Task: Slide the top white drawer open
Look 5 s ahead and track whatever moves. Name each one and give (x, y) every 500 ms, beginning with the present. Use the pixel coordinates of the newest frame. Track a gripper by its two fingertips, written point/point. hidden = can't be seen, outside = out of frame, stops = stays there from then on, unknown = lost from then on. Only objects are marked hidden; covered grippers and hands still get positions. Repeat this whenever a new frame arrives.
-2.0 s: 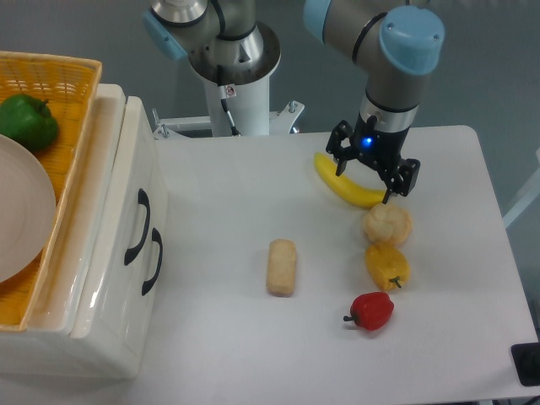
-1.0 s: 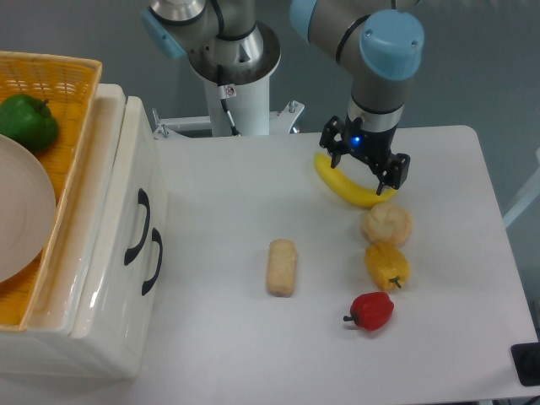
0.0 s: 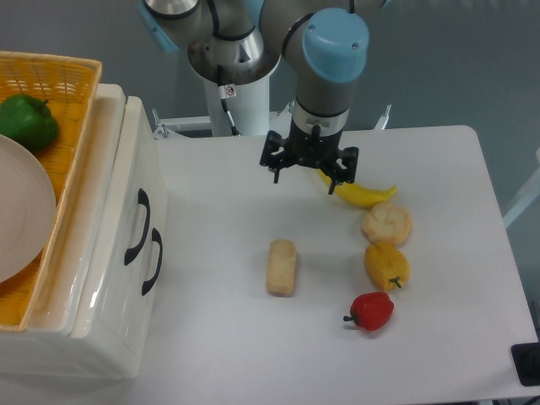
gripper: (325, 191)/(275, 182) (294, 208)/(242, 202) (257, 217)/(205, 210) (243, 227)/(190, 224) (232, 232)/(179, 228) (215, 230)/(163, 226) (210, 222)/(157, 218) (201, 226)/(148, 221) (200, 229)/(147, 223) (198, 230)/(145, 225) (195, 232)/(142, 226)

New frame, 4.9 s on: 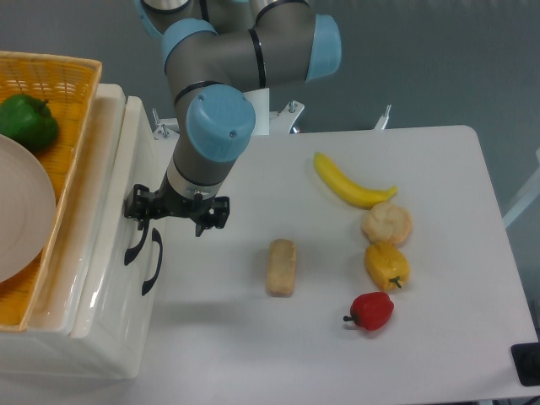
white drawer with black handle: (54, 224) (54, 224) (54, 224) (57, 224) (63, 224) (72, 224) (83, 224) (97, 224) (111, 224) (125, 224) (136, 224)
gripper: (195, 231)/(142, 225) (195, 231)/(143, 225) (197, 232)/(144, 226) (200, 232)/(148, 226) (205, 231)/(152, 226) (214, 232)/(162, 227) (223, 232)/(171, 229) (236, 233)/(184, 228) (250, 233)/(198, 228) (264, 232)/(213, 225) (274, 232)/(223, 225)

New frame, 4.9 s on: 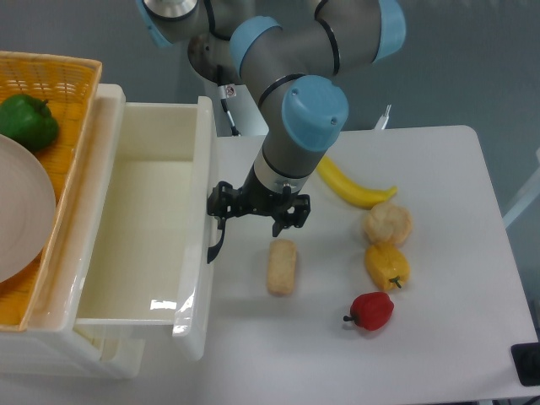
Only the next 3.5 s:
white drawer with black handle: (135, 224) (140, 224) (146, 224) stops
gripper: (272, 232)/(222, 225) (278, 231)/(228, 225) (281, 230)/(232, 224) (286, 230)/(236, 224) (284, 231)/(234, 225) (283, 232)/(234, 225) (296, 229)/(248, 223) (323, 231)/(272, 224)

